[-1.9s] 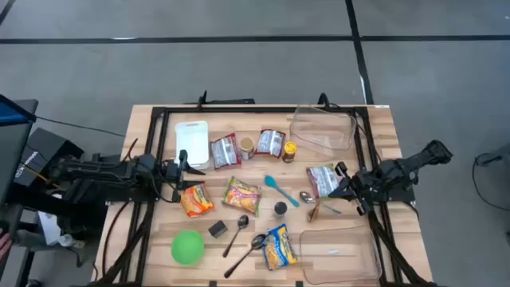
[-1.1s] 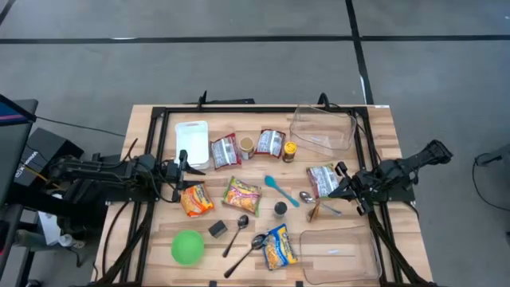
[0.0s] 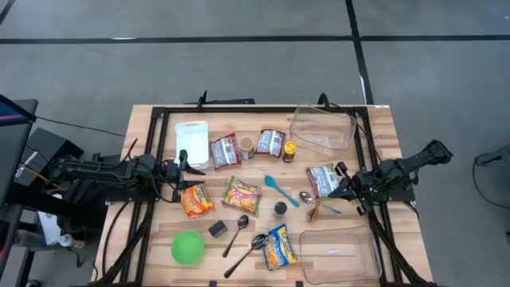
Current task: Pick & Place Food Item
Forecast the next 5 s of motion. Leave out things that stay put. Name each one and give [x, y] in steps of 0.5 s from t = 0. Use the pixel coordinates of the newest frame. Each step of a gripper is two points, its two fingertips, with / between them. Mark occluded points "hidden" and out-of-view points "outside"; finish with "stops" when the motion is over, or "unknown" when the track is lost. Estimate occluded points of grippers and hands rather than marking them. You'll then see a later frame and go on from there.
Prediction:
robot's left gripper: [206, 175]/[205, 182] [206, 175]/[205, 182] [205, 174]/[204, 181] [187, 158]/[185, 165] [163, 148]/[160, 156] [159, 133]/[154, 139] [206, 146]/[203, 152] [232, 194]/[230, 199] [219, 202]/[220, 207] [210, 198]/[210, 204] [210, 199]/[208, 206]

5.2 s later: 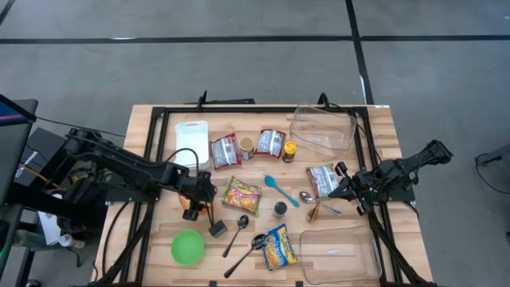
orange snack bag: [196, 199] [196, 199] [196, 199] [195, 199] [195, 199] [202, 196] [214, 191] [221, 179] [222, 165] [224, 158] [234, 147]
robot's left gripper: [211, 199]/[208, 208] [212, 201]/[208, 211] [213, 202]/[210, 209] [213, 201]/[211, 206] [212, 203]/[212, 204] [214, 203]/[214, 203] [220, 195]/[220, 195] [225, 167]/[225, 167] [224, 157]/[224, 157] [223, 144]/[223, 144] [235, 135]/[235, 135]
robot's right gripper: [328, 196]/[328, 196] [328, 196]/[328, 196] [328, 196]/[328, 196] [328, 196]/[328, 196] [328, 196]/[328, 196] [328, 196]/[328, 196] [328, 197]/[328, 197] [328, 197]/[328, 197] [328, 197]/[328, 197] [327, 195]/[327, 195] [330, 178]/[330, 178]

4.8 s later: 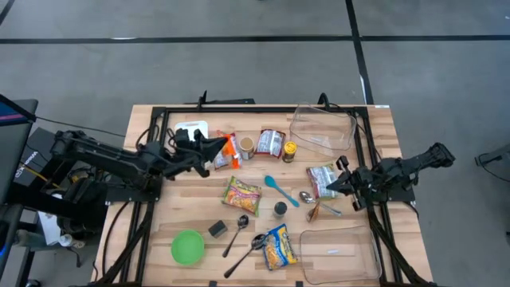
orange snack bag: [229, 150] [241, 142] [250, 137] [250, 133] [250, 133] [250, 133] [250, 133] [250, 133] [251, 132] [253, 131] [257, 132]
robot's left gripper: [229, 137]/[229, 137] [245, 128]/[245, 128] [254, 122]/[254, 122] [254, 119]/[254, 119] [254, 119]/[254, 119] [254, 119]/[254, 119] [254, 120]/[254, 120] [254, 119]/[254, 119] [252, 112]/[252, 112] [258, 117]/[258, 117] [263, 119]/[263, 119]
robot's right gripper: [326, 187]/[326, 187] [345, 164]/[345, 164] [365, 143]/[365, 143] [369, 123]/[369, 123] [372, 100]/[372, 100] [328, 141]/[328, 141] [300, 139]/[300, 139] [313, 103]/[313, 103] [302, 123]/[302, 123] [284, 134]/[285, 133] [275, 142]/[281, 135]

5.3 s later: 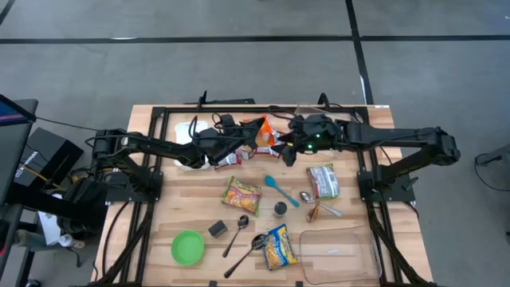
orange snack bag: [260, 133] [261, 136] [262, 136] [263, 136] [265, 138] [275, 138] [294, 126] [314, 107] [312, 111] [305, 119] [303, 122]
robot's left gripper: [265, 119]/[265, 119] [266, 122]/[266, 122] [267, 123]/[267, 123] [267, 123]/[267, 123] [267, 124]/[268, 124] [267, 123]/[271, 126] [270, 127]/[273, 131] [276, 146]/[276, 151] [277, 159]/[277, 164] [277, 163]/[277, 168] [277, 164]/[277, 169]
robot's right gripper: [271, 147]/[278, 139] [272, 145]/[278, 138] [269, 146]/[275, 139] [271, 144]/[273, 142] [272, 143]/[273, 143] [282, 143]/[282, 142] [303, 131]/[303, 130] [316, 112]/[317, 112] [310, 118]/[311, 118] [304, 121]/[305, 121] [301, 121]/[302, 121]

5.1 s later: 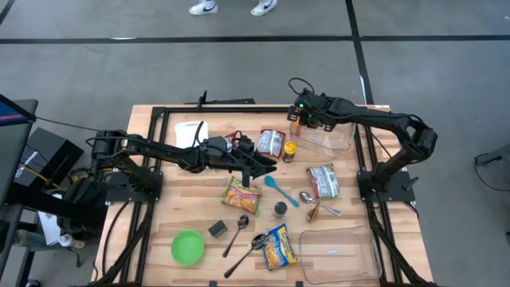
robot's left gripper: [277, 164]/[277, 169] [276, 164]/[276, 169] [276, 164]/[276, 169] [276, 165]/[276, 170] [274, 174]/[274, 179] [261, 195]/[261, 200] [232, 204]/[234, 209] [216, 202]/[219, 207] [215, 199]/[218, 204] [218, 179]/[222, 183] [214, 188]/[217, 190]
robot's right gripper: [302, 120]/[303, 121] [299, 122]/[300, 122] [296, 123]/[300, 124] [296, 120]/[301, 121] [296, 120]/[301, 119] [292, 138]/[296, 136] [291, 144]/[295, 142] stops

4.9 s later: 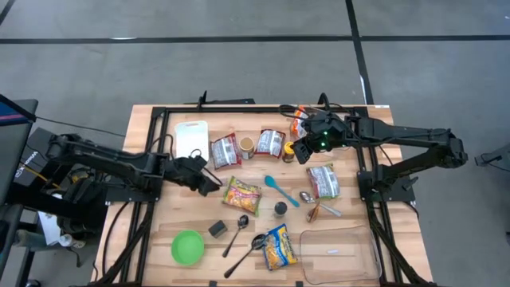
green and pink snack bag: [242, 195] [242, 195] [242, 195] [242, 195] [242, 195] [244, 195] [247, 195] [250, 195] [252, 194] [254, 193] [256, 191]
robot's left gripper: [215, 187]/[219, 189] [217, 194]/[220, 196] [222, 197]/[225, 199] [223, 195]/[227, 197] [223, 195]/[227, 197] [226, 196]/[229, 198] [228, 197]/[228, 197] [232, 195]/[232, 195] [241, 192]/[241, 192] [246, 187]/[246, 187] [249, 192]/[249, 192]

